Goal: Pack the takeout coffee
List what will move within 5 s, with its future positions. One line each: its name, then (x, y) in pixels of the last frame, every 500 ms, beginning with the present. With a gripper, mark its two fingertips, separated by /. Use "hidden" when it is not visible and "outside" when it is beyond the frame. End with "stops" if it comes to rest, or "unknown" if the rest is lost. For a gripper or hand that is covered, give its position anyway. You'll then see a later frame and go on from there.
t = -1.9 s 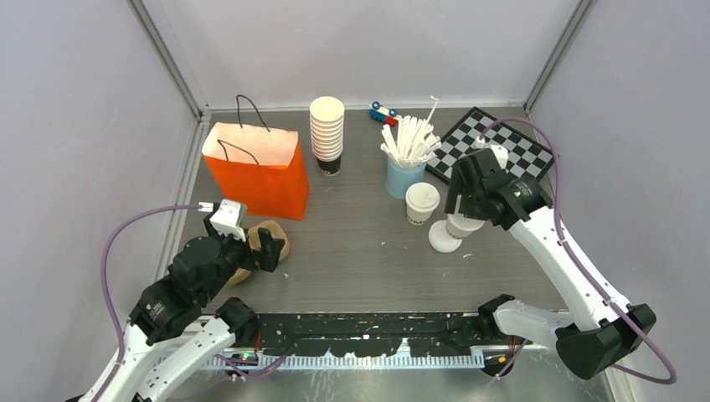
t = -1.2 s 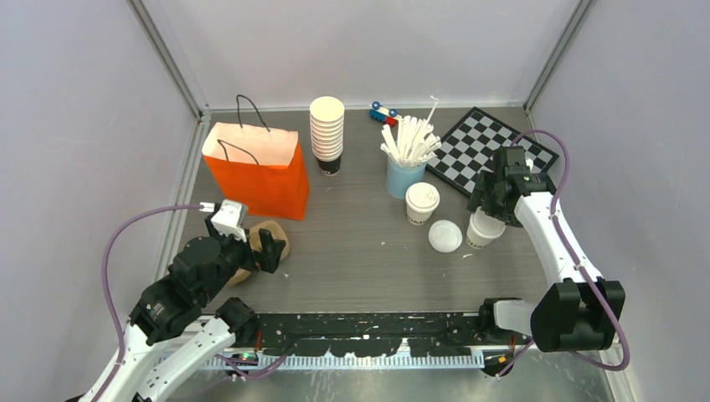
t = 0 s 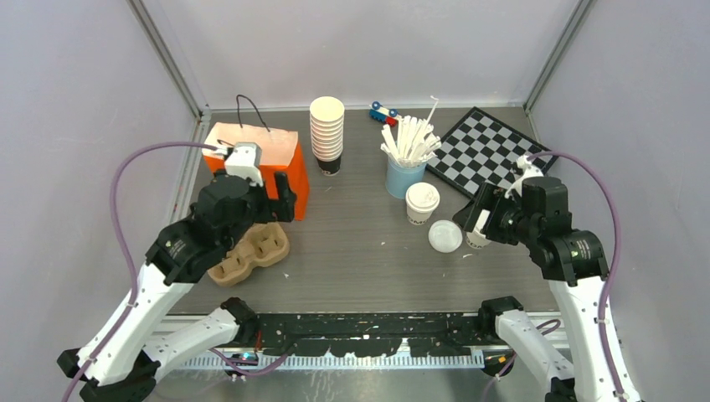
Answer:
orange paper bag: (259, 171) (259, 171) (259, 171) (259, 171) (259, 171) (259, 171) (259, 171) (259, 171) (259, 165) (277, 160) (325, 187)
robot's left gripper: (256, 192)/(294, 194) (238, 131)/(277, 121) (190, 131)/(211, 102) (208, 172)/(212, 143) (214, 168)/(217, 141) (220, 176)/(219, 146) (221, 172)/(219, 149) (221, 166)/(220, 157) (221, 150)/(221, 150) (233, 138)/(233, 137) (301, 152)/(301, 152)
robot's right gripper: (455, 216)/(483, 225) (446, 219)/(473, 224) (449, 212)/(476, 219) (443, 206)/(471, 212) (444, 202)/(473, 207) (445, 200)/(475, 205) (447, 203)/(477, 206) (450, 202)/(482, 204) (452, 200)/(485, 202) (469, 185)/(505, 189) (470, 182)/(506, 186)

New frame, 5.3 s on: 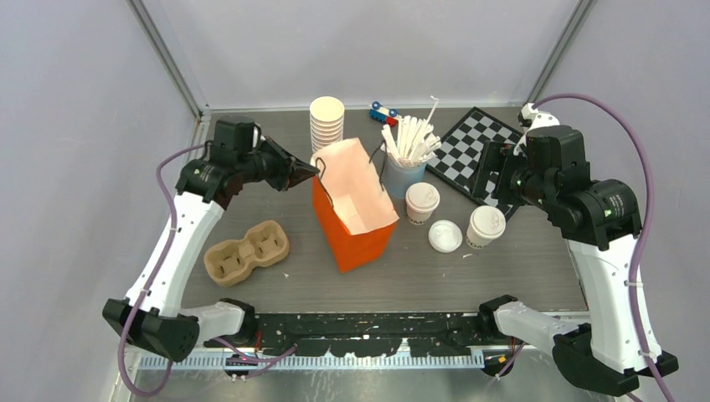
orange paper bag: (354, 204) (347, 224) (340, 227) stops
robot's left gripper: (317, 171)/(317, 170) (322, 185)/(323, 183) (287, 187)/(312, 165) (234, 204)/(257, 173) (240, 260)/(242, 236) (242, 263)/(237, 244) (241, 254)/(236, 239) (245, 255)/(241, 242) (247, 260)/(242, 242) (246, 259)/(242, 244) (242, 253)/(239, 242)

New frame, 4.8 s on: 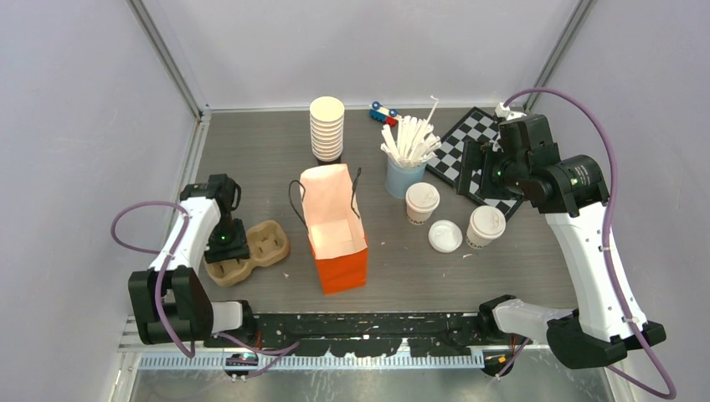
brown pulp cup carrier: (247, 252) (246, 251) (246, 251) (246, 251) (245, 250) (238, 240) (237, 208) (243, 165) (280, 129) (324, 148) (326, 169)
robot's left gripper: (245, 257)/(242, 245) (239, 247)/(236, 235) (243, 257)/(239, 243) (244, 258)/(241, 243) (243, 254)/(241, 244) (237, 247)/(235, 237) (224, 221)/(225, 211) (230, 178)/(233, 167) (271, 131)/(277, 120) (317, 148)/(325, 138) (315, 170)/(324, 161)
robot's right gripper: (457, 186)/(495, 189) (457, 186)/(495, 189) (457, 186)/(495, 189) (457, 186)/(495, 189) (457, 186)/(495, 189) (456, 186)/(494, 189) (455, 187)/(493, 190) (453, 187)/(490, 190) (451, 188)/(488, 191) (448, 188)/(485, 191) (413, 150)/(438, 166)

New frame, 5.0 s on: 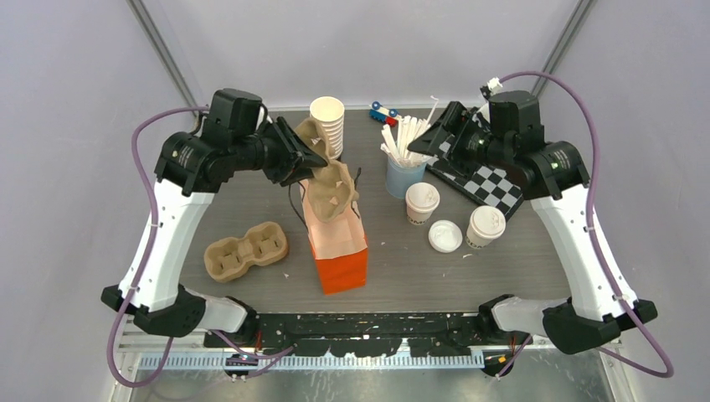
brown pulp cup carrier: (325, 170) (326, 178) (328, 187) (328, 194) (328, 199) (329, 208) (331, 205) (334, 201) (331, 201) (328, 208) (330, 211)
robot's left gripper: (315, 172)/(323, 163) (317, 189)/(325, 180) (318, 193)/(326, 185) (321, 195)/(330, 187) (321, 199)/(331, 192) (320, 209)/(330, 204) (324, 201)/(334, 195) (328, 200)/(338, 194) (326, 200)/(336, 195) (319, 208)/(329, 203) (322, 212)/(332, 208)
robot's right gripper: (410, 147)/(433, 164) (370, 147)/(387, 163) (362, 161)/(379, 174) (354, 165)/(370, 177) (360, 178)/(365, 181) (365, 182)/(366, 182) (367, 185)/(367, 185) (372, 186)/(373, 186) stops

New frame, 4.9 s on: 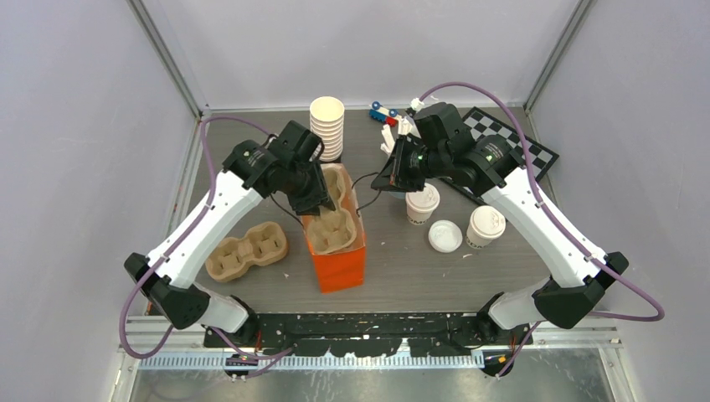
brown pulp cup carrier: (330, 210) (332, 218) (329, 223) (326, 230) (331, 233) (342, 238) stops
robot's left gripper: (321, 212)/(332, 207) (327, 218)/(338, 214) (322, 225)/(334, 221) (321, 225)/(336, 220) (334, 204)/(351, 197) (339, 178)/(354, 169) (289, 170)/(317, 162) (295, 186)/(296, 186) (304, 201)/(305, 201) (304, 201)/(305, 200) (280, 182)/(305, 163)
robot's right gripper: (374, 186)/(374, 186) (374, 186)/(374, 186) (374, 188)/(374, 188) (380, 194)/(380, 194) (383, 192)/(383, 192) (390, 194)/(390, 194) (391, 194)/(391, 194) (398, 206)/(399, 206) (400, 214)/(400, 214) (401, 214)/(401, 214) (395, 190)/(411, 192)

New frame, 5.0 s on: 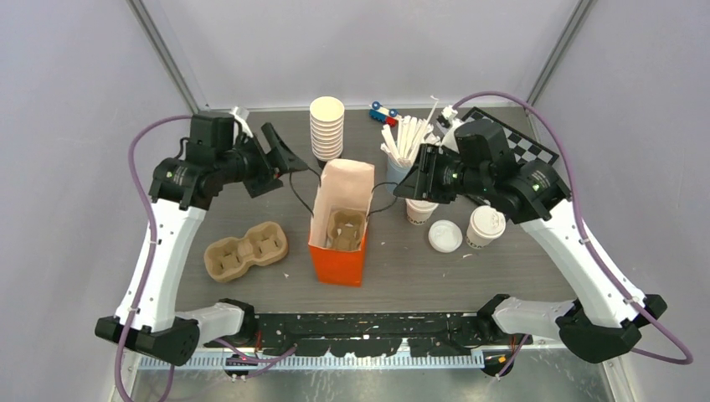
orange paper bag: (342, 223) (342, 223) (342, 223) (342, 223) (342, 223) (342, 223) (342, 222) (342, 213) (365, 219) (353, 256) (347, 258)
brown pulp cup carrier: (344, 237) (344, 237) (344, 237) (344, 237) (344, 237) (344, 237) (345, 236) (346, 227) (369, 231) (348, 269) (345, 269)
robot's left gripper: (282, 183)/(305, 166) (247, 185)/(282, 169) (254, 219)/(274, 196) (267, 236)/(275, 214) (274, 241)/(282, 222) (294, 247)/(305, 231) (308, 247)/(320, 231) (313, 241)/(314, 240) (315, 241)/(316, 241) (308, 237)/(314, 240) (291, 205)/(318, 206)
robot's right gripper: (396, 191)/(409, 193) (424, 173)/(457, 181) (434, 175)/(471, 185) (428, 184)/(464, 193) (431, 190)/(465, 200) (429, 195)/(462, 206) (430, 195)/(463, 207) (430, 195)/(463, 206) (421, 168)/(456, 173) (411, 175)/(445, 179) (413, 181)/(446, 185)

